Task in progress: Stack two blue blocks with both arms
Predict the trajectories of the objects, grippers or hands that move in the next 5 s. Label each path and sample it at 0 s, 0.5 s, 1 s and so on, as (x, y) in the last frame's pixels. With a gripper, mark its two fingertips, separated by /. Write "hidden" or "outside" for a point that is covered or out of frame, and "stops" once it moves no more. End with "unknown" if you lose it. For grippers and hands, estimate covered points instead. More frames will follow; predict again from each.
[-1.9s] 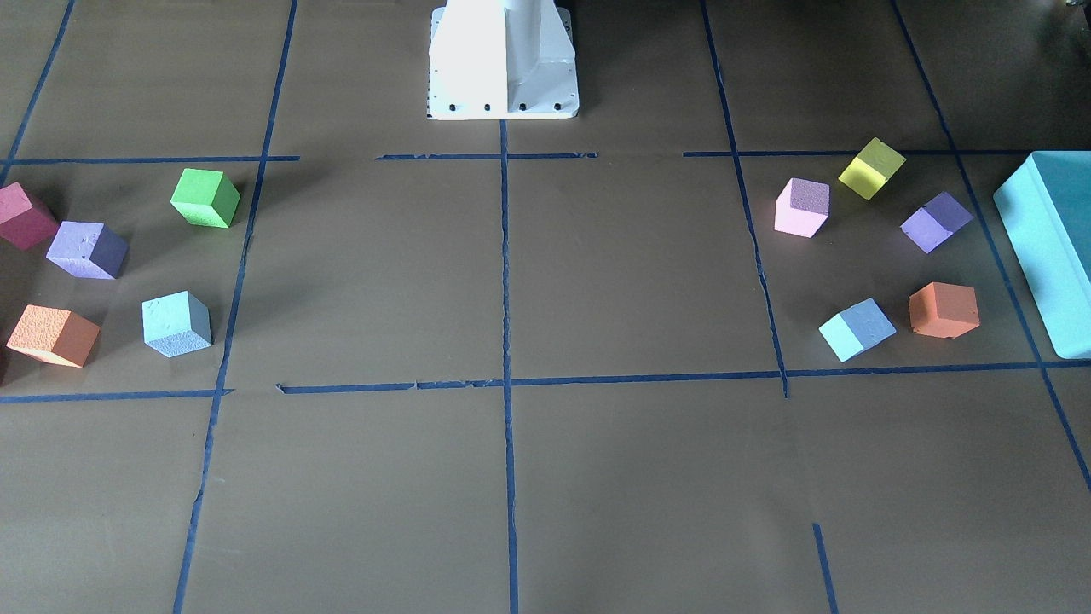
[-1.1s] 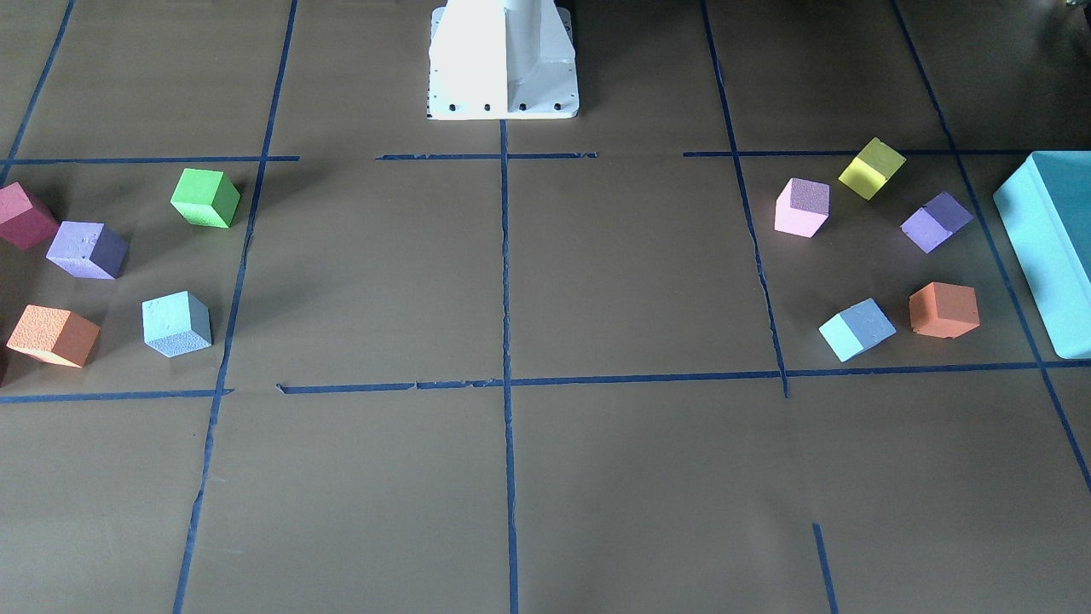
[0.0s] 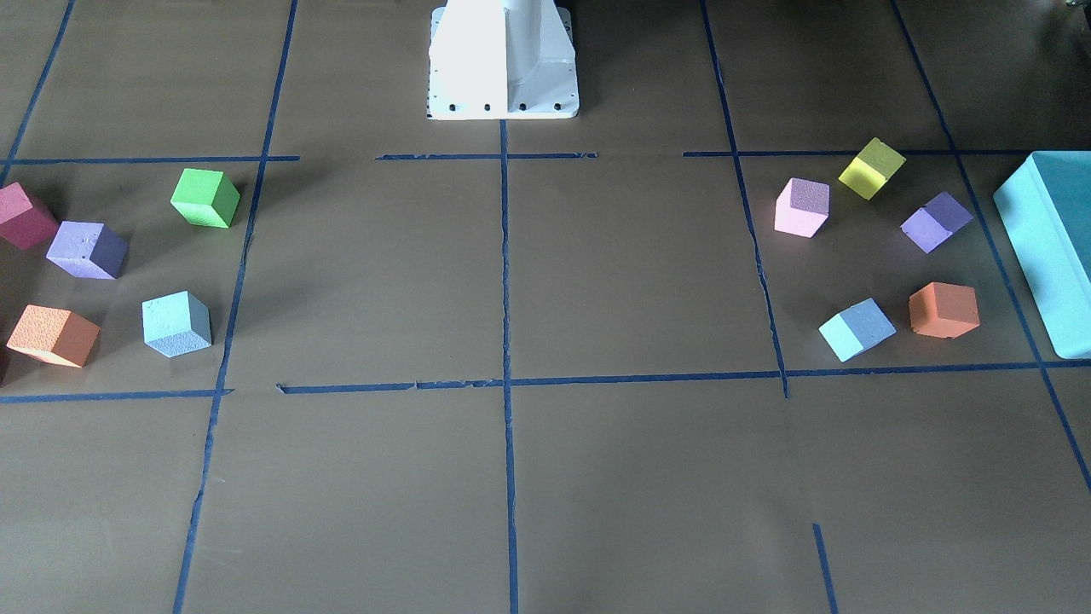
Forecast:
robot's right gripper: outside outside outside outside (114, 307)/(38, 317) (182, 307)/(110, 322) (185, 311)/(116, 330) (200, 311)/(134, 330) (208, 311)/(143, 329) (202, 319)/(159, 332) (219, 314)/(178, 325)

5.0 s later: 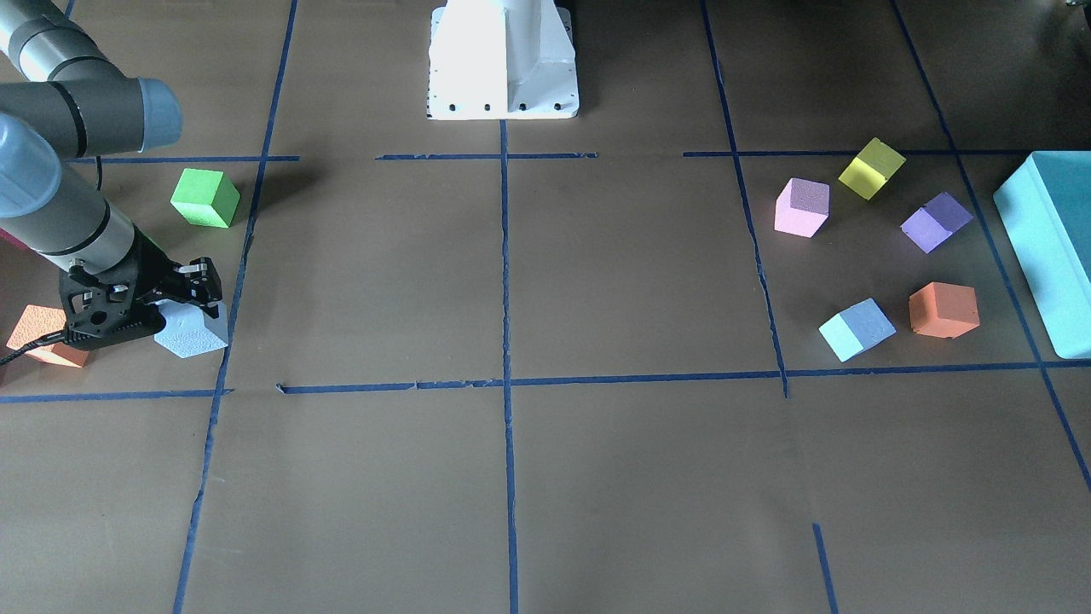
light blue block: (189, 324) (322, 295) (400, 286) (472, 279) (512, 276) (505, 280) stops
robot's left gripper: outside outside outside outside outside outside outside outside outside (1022, 220)/(959, 222) (942, 264)/(884, 280)
robot's right gripper: (217, 314)/(176, 325) (346, 285)/(306, 291) (485, 266)/(448, 268) (534, 268)/(499, 269) (529, 275)/(494, 275) (528, 276)/(483, 276) (541, 275)/(482, 276) (529, 248)/(463, 248) (445, 242)/(372, 244) (318, 266)/(237, 276) (190, 277)/(102, 295)

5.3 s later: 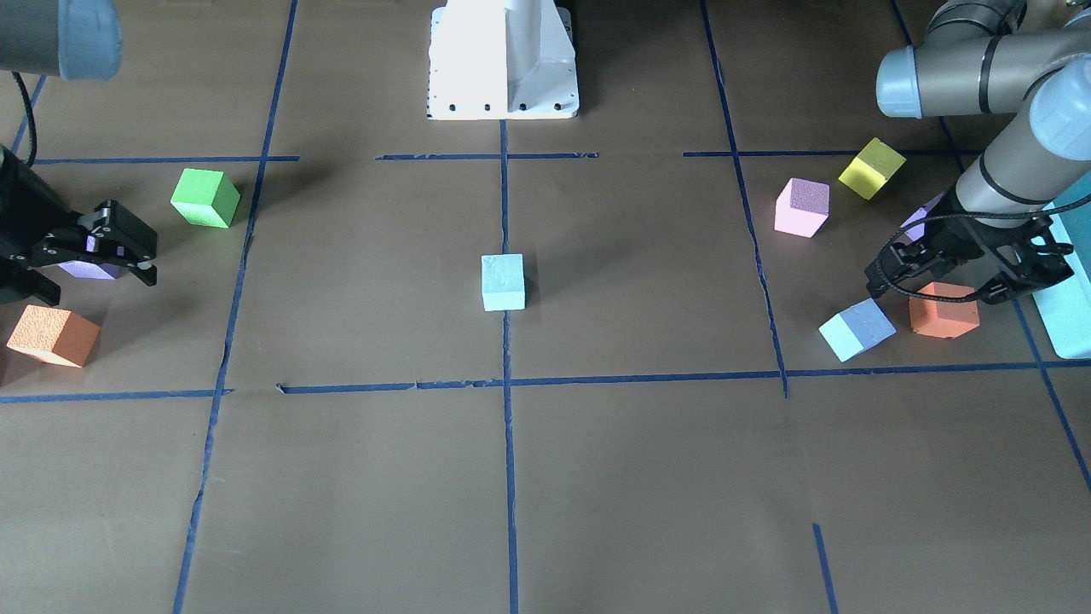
light blue block: (857, 329) (857, 329) (857, 329) (843, 324) (778, 300) (714, 276) (624, 267) (530, 264) (502, 263) stops
robot's left gripper: (928, 286)/(871, 305) (901, 309)/(849, 329) (892, 319)/(840, 338) (885, 329)/(837, 347) (870, 301)/(838, 313) (769, 269)/(731, 279) (617, 272)/(575, 277) (535, 275)/(495, 278) (520, 272)/(481, 274) stops
robot's right gripper: (122, 279)/(32, 300) (65, 278)/outside (60, 277)/outside (56, 275)/outside (33, 266)/outside outside outside outside outside stops

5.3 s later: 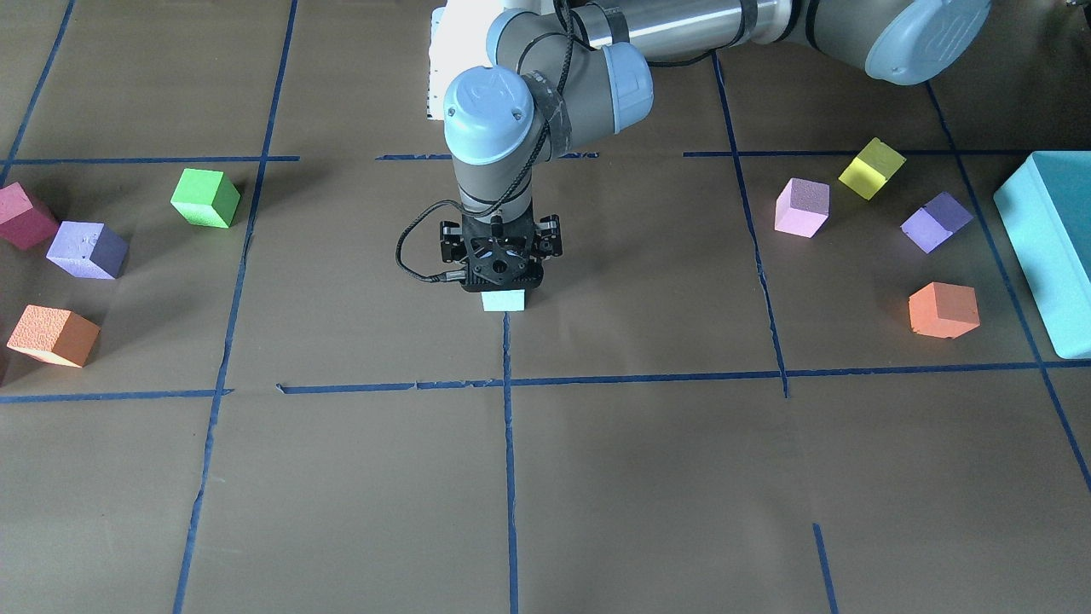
robot's left gripper: (531, 269)/(476, 272) (535, 267)/(470, 271) (592, 249)/(524, 252) (751, 237)/(681, 232) (969, 230)/(895, 223) outside/(1078, 205) outside outside outside outside outside

